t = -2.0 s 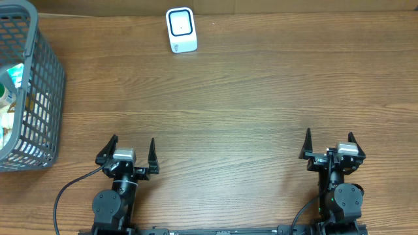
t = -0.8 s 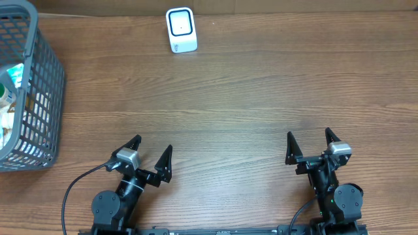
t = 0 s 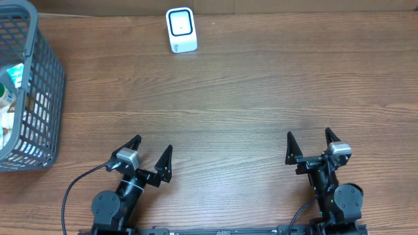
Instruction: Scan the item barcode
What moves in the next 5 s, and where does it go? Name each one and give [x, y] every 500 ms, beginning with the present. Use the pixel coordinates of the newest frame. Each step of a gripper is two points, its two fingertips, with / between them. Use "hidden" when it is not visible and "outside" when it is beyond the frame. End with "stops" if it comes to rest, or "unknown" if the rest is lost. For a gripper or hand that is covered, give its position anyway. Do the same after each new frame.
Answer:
robot's left gripper: [140, 137]/[170, 145] [140, 137]/[170, 145] [140, 137]/[170, 145] [139, 135]/[169, 145] [135, 132]/[168, 144] [131, 111]/[167, 122] [121, 76]/[161, 84] [92, 52]/[135, 49] outside outside outside/[11, 110]

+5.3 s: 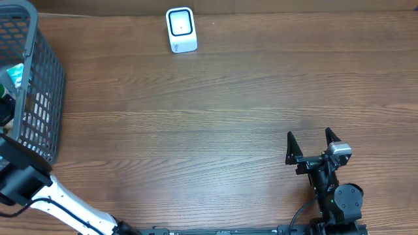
beige and brown snack pouch: [18, 121] [19, 120] [15, 115] [9, 108] hidden [135, 71] [184, 106] [197, 119] stops
robot's left gripper: outside/[23, 117] [22, 138]/[33, 129] [27, 132]/[27, 131] outside outside [139, 72]/[139, 72] [184, 106]/[185, 106] [179, 96]/[204, 96] [78, 49]/[109, 38] outside outside

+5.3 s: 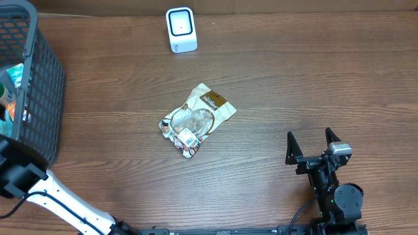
small orange packet: [18, 112] [18, 112] [18, 110] [20, 107] [22, 107] [22, 107] hidden [19, 104] hidden [35, 82] [112, 61]
teal soft packet: [2, 128] hidden hidden hidden [3, 119] hidden hidden hidden hidden [3, 119] [3, 119]
robot's left gripper: outside/[3, 120] [5, 136]/[21, 125] [3, 139]/[20, 130] [3, 136]/[20, 127] [12, 97]/[29, 86] [27, 106]/[40, 97] [20, 111]/[36, 101] [19, 116]/[33, 108] [28, 113]/[28, 113] outside [100, 38]/[101, 37]

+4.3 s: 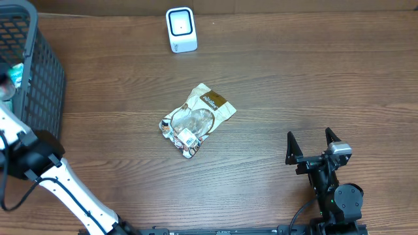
small orange packet: [5, 90] [81, 69] [149, 80] [163, 106] stops
robot's left gripper: [2, 81]/[3, 81] [11, 20]/[12, 19] [157, 84]/[158, 84] [155, 106]/[171, 105] [117, 67]/[143, 59] outside outside outside/[14, 112] outside/[18, 118] [8, 128]/[9, 127] outside

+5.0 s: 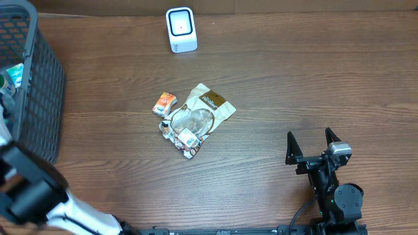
teal soft packet: [3, 117] hidden [133, 79] [186, 112] stops
robot's left gripper: outside [2, 84]/[2, 83] [136, 91]/[136, 91] [187, 117]/[188, 117] [188, 110]/[188, 110] [189, 98]/[189, 98] [188, 99]/[192, 98] [190, 99]/[191, 99] [179, 66]/[179, 66] [6, 37]/[20, 28] outside

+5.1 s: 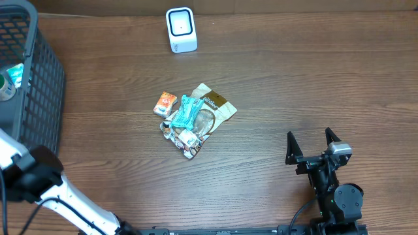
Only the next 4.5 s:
robot's left gripper: outside outside outside outside outside/[3, 76] outside/[4, 81] outside outside/[1, 73] outside outside

